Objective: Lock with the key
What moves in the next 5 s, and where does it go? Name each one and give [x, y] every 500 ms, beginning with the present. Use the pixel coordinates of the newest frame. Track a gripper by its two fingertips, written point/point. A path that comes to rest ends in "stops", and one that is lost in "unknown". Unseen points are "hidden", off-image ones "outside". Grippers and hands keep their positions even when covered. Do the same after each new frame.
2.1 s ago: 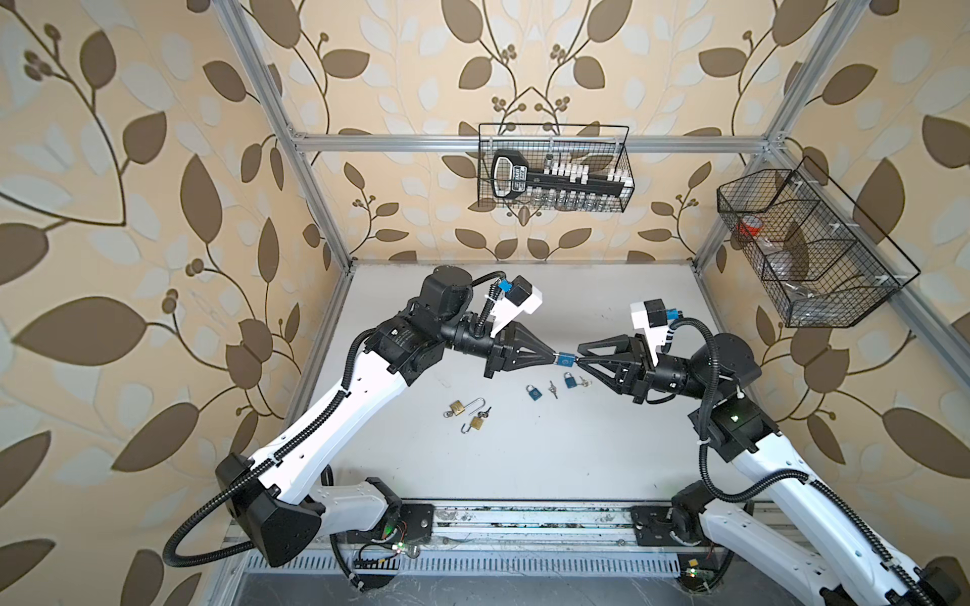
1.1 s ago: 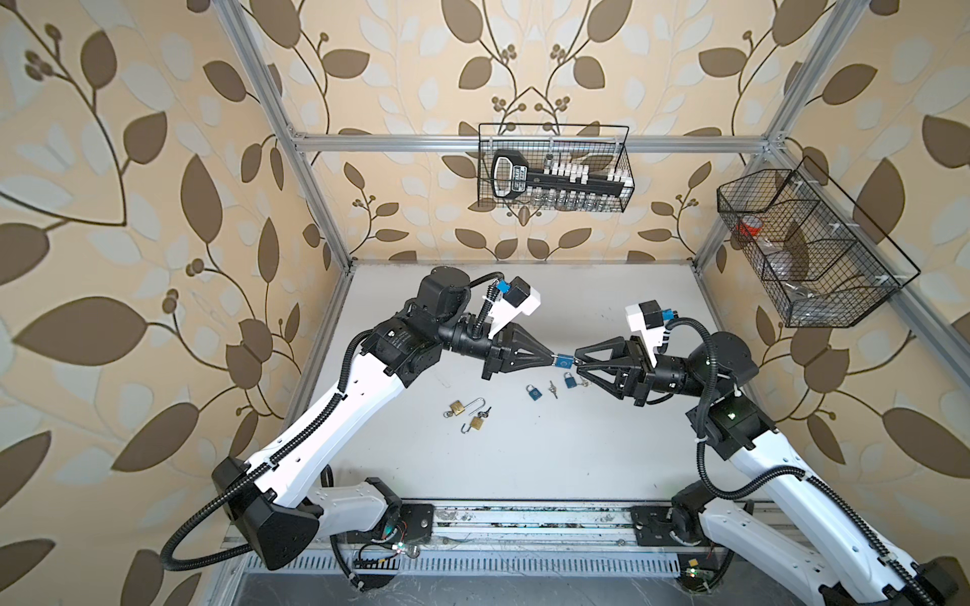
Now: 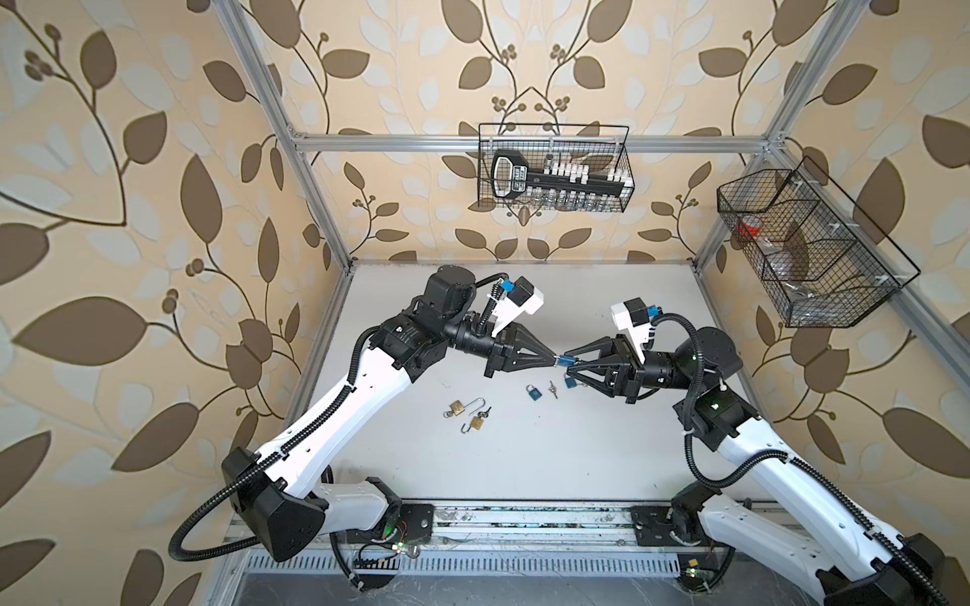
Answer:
blue padlock: [564, 361] [564, 362] [567, 362] [567, 362] [565, 363] [564, 364] [562, 365] [558, 365] [555, 365] [551, 364] [545, 364]

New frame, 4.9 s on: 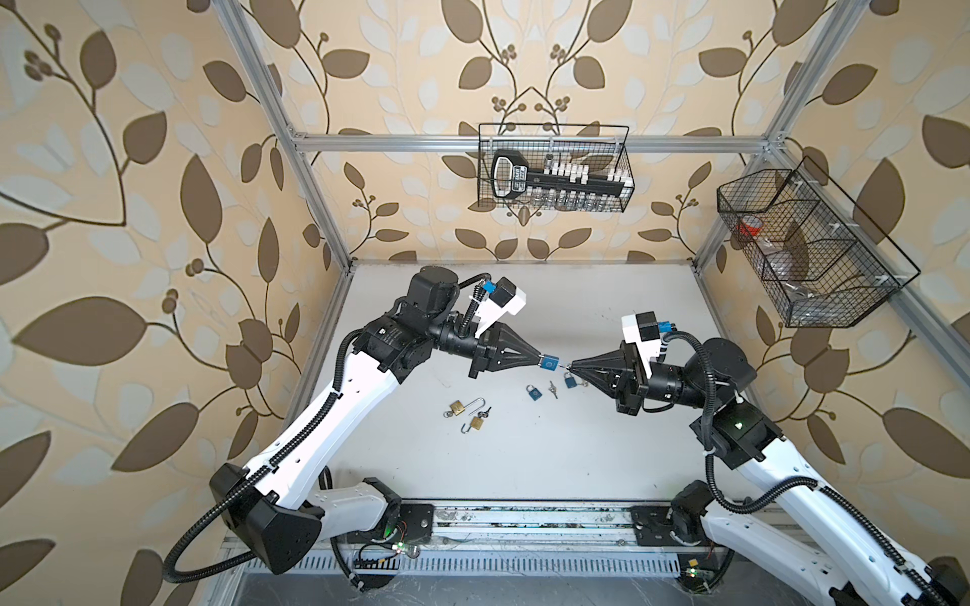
blue padlock: [547, 362] [529, 377] [511, 392] [508, 409] [509, 408] [509, 408] [509, 408] [509, 408] [509, 408] [509, 408] hidden
small key for blue padlock: [568, 368] [587, 360] [606, 351] [602, 353] [602, 356] [600, 357] [577, 376] [546, 401] hidden hidden hidden
robot's left gripper: [538, 357]/[538, 358] [525, 361]/[525, 362] [508, 388]/[509, 389] [508, 406]/[508, 406] [509, 405]/[510, 405] [504, 400]/[511, 405] [496, 359]/[511, 373] [441, 325]/[462, 330] [445, 328]/[464, 331] stops
robot's right gripper: [572, 366]/[572, 366] [578, 351]/[579, 350] [610, 353]/[610, 353] [607, 356]/[607, 356] [606, 358]/[607, 358] [607, 359]/[607, 359] [587, 372]/[588, 372] [538, 415]/[539, 414] [521, 402]/[521, 401] [517, 399]/[521, 398] [510, 395]/[518, 390]

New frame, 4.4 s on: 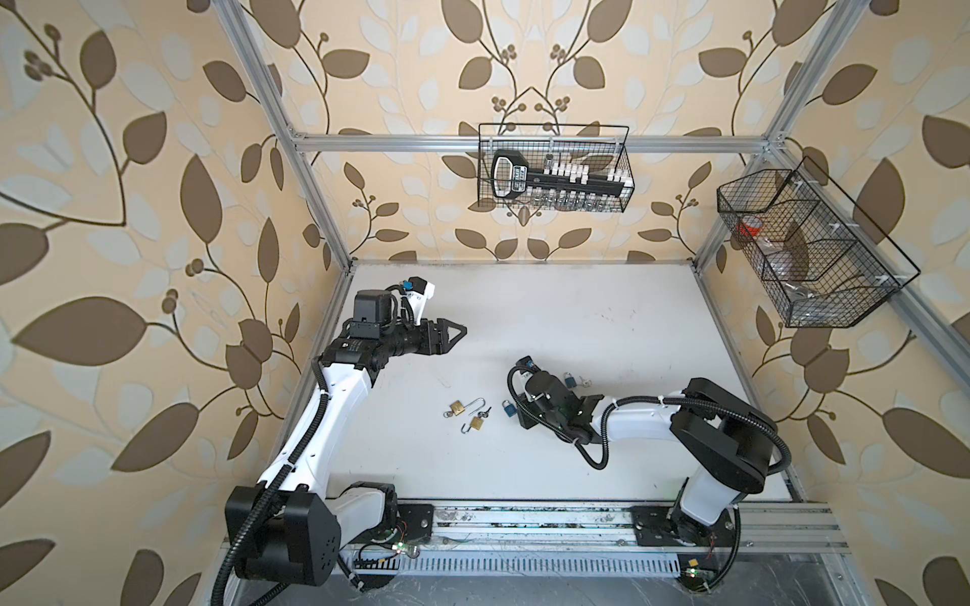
small brass padlock: [473, 424] [473, 424] [473, 424] [473, 424] [473, 424] [473, 424] [476, 426] [476, 426] [478, 421] [481, 406] [521, 366]
robot's left gripper: [444, 329]/[465, 330] [443, 334]/[466, 331] [423, 343]/[448, 335] [431, 374]/[457, 364] [412, 364]/[433, 348] [411, 364]/[431, 348] [412, 364]/[432, 348] [413, 363]/[433, 348] [413, 363]/[433, 348] [412, 342]/[435, 329] [473, 320]/[496, 321]
robot's right gripper: [518, 398]/[519, 398] [516, 392]/[522, 388] [494, 429]/[502, 418] [482, 431]/[486, 406] [486, 426]/[478, 407] [484, 430]/[474, 414] [482, 434]/[472, 420] [485, 429]/[477, 418] [482, 430]/[478, 423] [485, 408]/[483, 399] [524, 373]/[527, 366]

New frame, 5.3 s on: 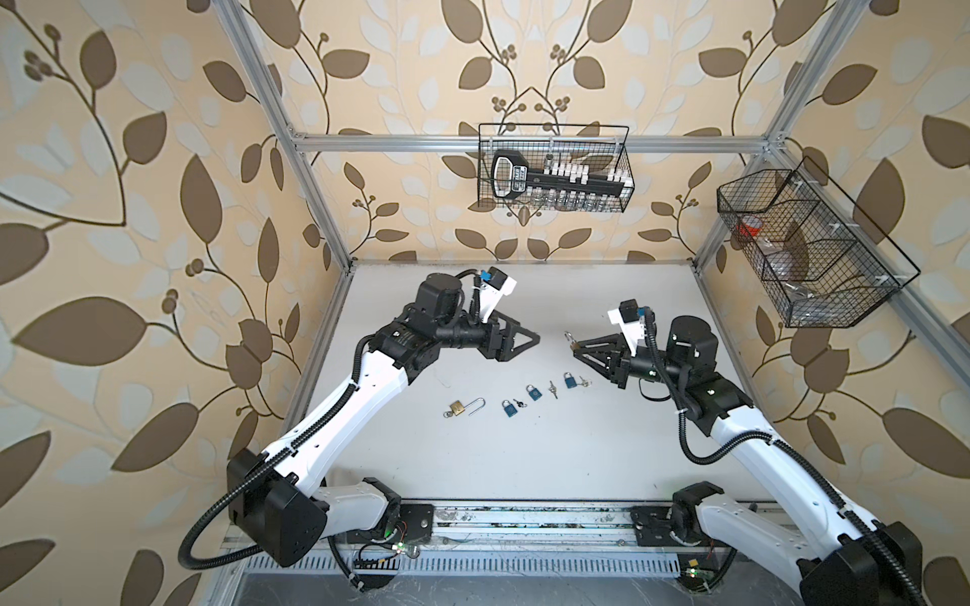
small brass padlock: [573, 342] [573, 367] [572, 368] [571, 364] [570, 345] [569, 325] [572, 313] stops
keys on ring for brass padlock: hidden hidden [580, 382] [579, 381] [580, 360] [581, 340] [587, 326] [591, 323] [591, 323] hidden hidden
robot's left gripper: [521, 326]/[538, 339] [562, 344]/[571, 365] [565, 357]/[567, 364] [566, 360]/[566, 362] [567, 356]/[567, 356] [555, 325]/[556, 326] [563, 305]/[563, 306] stops
robot's right gripper: [575, 352]/[577, 347] [575, 376]/[573, 370] [574, 376]/[573, 370] [576, 376]/[575, 370] [579, 373]/[579, 364] [596, 343]/[610, 315] [597, 327]/[605, 295] [580, 323]/[582, 304] [577, 317]/[578, 311] stops

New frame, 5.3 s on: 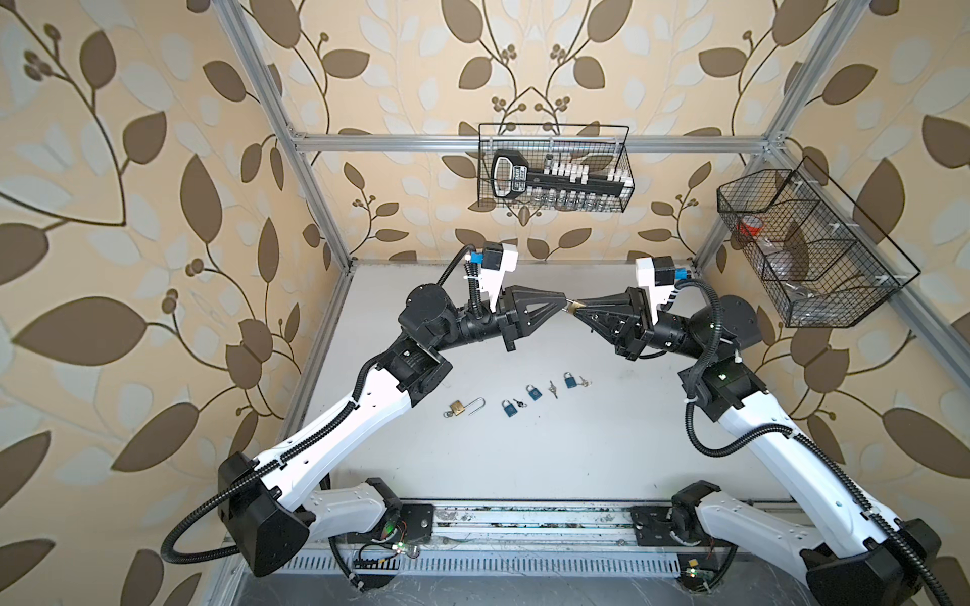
small brass padlock: [573, 305] [578, 320] [577, 333] [572, 346] [572, 356] [576, 362] stops
robot's left gripper: [567, 301]/[568, 302] [575, 322]/[575, 323] [577, 333]/[577, 334] [543, 327]/[550, 350] [553, 342]/[556, 366] [563, 357]/[564, 374] [564, 355]/[565, 371] [565, 362]/[565, 364] [565, 365]/[565, 366] [566, 366]/[567, 368] [570, 360]/[573, 377]
robot's right gripper: [575, 309]/[575, 305] [580, 323]/[580, 319] [581, 333]/[580, 328] [581, 337]/[581, 333] [576, 363]/[576, 359] stops

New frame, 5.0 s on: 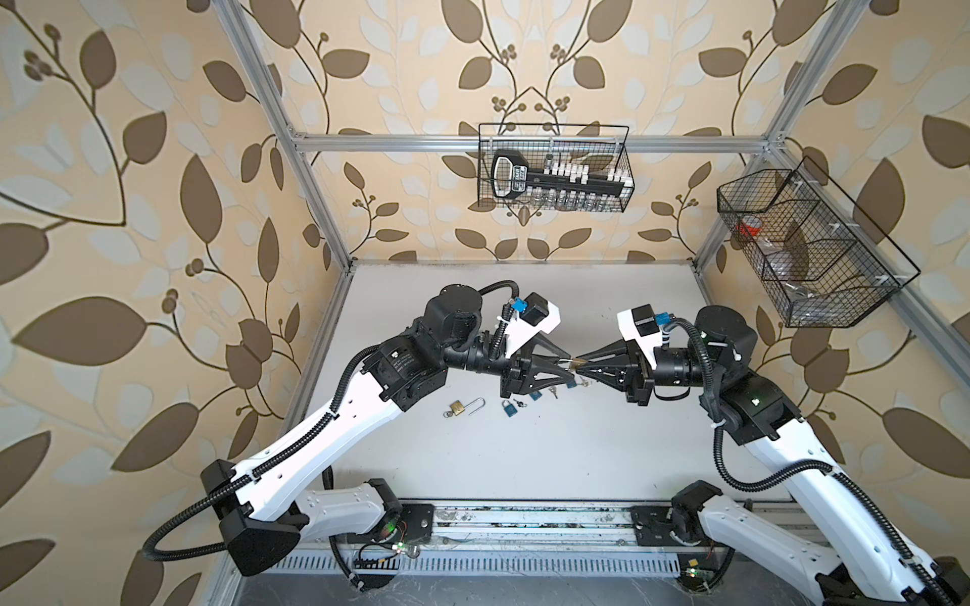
small brass padlock: [573, 364] [576, 364] [579, 364] [579, 365] [579, 363] [577, 360] [577, 360] [577, 359] [579, 358] [575, 348] [567, 342]
robot's left gripper: [570, 360]/[573, 377] [565, 357]/[568, 373] [566, 364]/[568, 371] [568, 366]/[568, 367] [566, 361]/[567, 367] [565, 358]/[567, 369] [567, 365]/[567, 367] [572, 360]/[572, 361] [570, 358]/[570, 359] [568, 349]/[569, 351] [556, 339]/[557, 340]
robot's right gripper: [577, 366]/[577, 362] [582, 367]/[582, 362] [581, 368]/[581, 364] [581, 369]/[581, 365] [581, 366]/[580, 362] [580, 365]/[579, 360] [578, 366]/[577, 362] [578, 363]/[577, 358] [581, 361]/[581, 357] [580, 352]/[580, 348] [580, 361]/[582, 331]

